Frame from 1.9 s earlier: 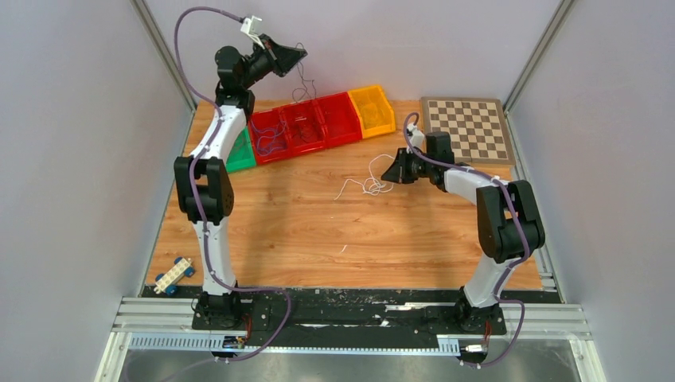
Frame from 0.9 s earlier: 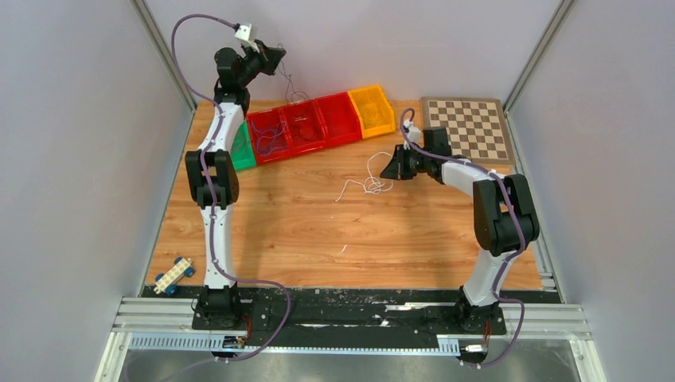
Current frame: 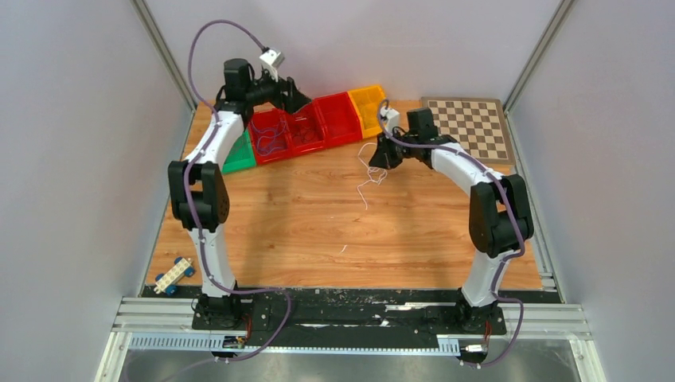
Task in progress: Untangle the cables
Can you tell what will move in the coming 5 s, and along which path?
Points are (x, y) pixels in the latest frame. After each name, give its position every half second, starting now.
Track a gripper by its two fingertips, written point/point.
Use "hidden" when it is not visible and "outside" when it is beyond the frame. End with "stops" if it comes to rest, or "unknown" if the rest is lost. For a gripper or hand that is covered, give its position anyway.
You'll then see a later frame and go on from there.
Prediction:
white cable: (371, 173) (363, 186) (362, 186) (360, 186) (360, 183) (365, 163) (370, 128) (360, 114) (358, 108) (360, 108) (362, 113)
robot's left gripper: (295, 88)/(311, 100) (275, 92)/(293, 106) (268, 100)/(288, 114) (267, 104)/(287, 118) (263, 103)/(284, 117) (262, 108)/(283, 121) (257, 111)/(280, 119) (246, 110)/(266, 110) (267, 122)/(282, 118) (292, 107)/(292, 107) (303, 120)/(303, 120)
robot's right gripper: (369, 165)/(369, 165) (365, 187)/(383, 173) (360, 194)/(383, 191) (347, 194)/(373, 189) (355, 188)/(358, 187) (382, 181)/(382, 180) (372, 121)/(372, 121) (358, 103)/(358, 102) (366, 116)/(366, 115) (367, 115)/(368, 114) (370, 121)/(371, 120)

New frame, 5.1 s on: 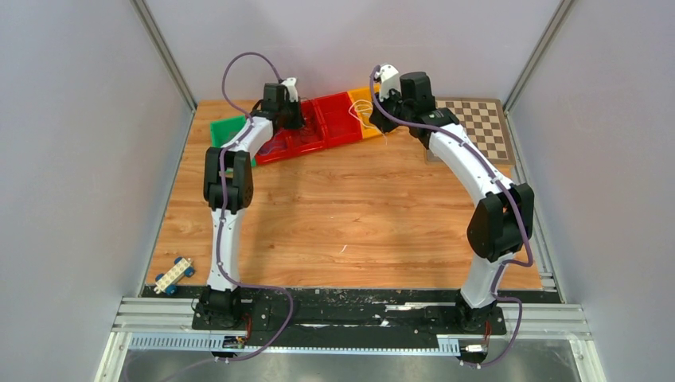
white cable: (363, 114) (363, 114) (363, 114) (363, 114) (363, 114) (362, 116) (361, 118) (355, 111) (341, 101) (329, 102) (335, 118)
robot's left gripper: (306, 123)/(306, 123) (294, 105)/(311, 108) (286, 91)/(302, 94) (296, 108)/(297, 108) (306, 124)/(306, 124) (298, 114)/(314, 123) (281, 95)/(303, 104) (256, 124)/(279, 131) (244, 164)/(267, 169) (245, 164)/(267, 167) (239, 148)/(262, 150)
robot's right gripper: (370, 121)/(371, 120) (370, 121)/(371, 120) (370, 121)/(371, 120) (370, 121)/(371, 120) (371, 121)/(371, 121) (371, 123)/(372, 123) (369, 125)/(370, 124) (363, 120)/(363, 119) (346, 101)/(347, 100) (334, 103)/(336, 102) (331, 102)/(341, 96)

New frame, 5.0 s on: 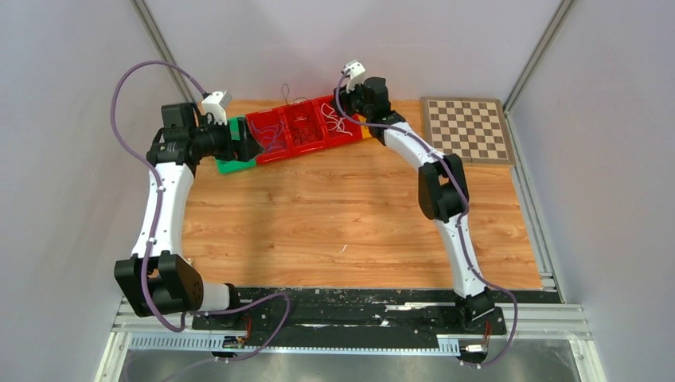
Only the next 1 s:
robot's left gripper: (239, 146)/(262, 149) (226, 112)/(252, 112) (248, 167)/(272, 165)
robot's right gripper: (331, 102)/(342, 96) (355, 96)/(381, 76) (411, 179)/(438, 170)

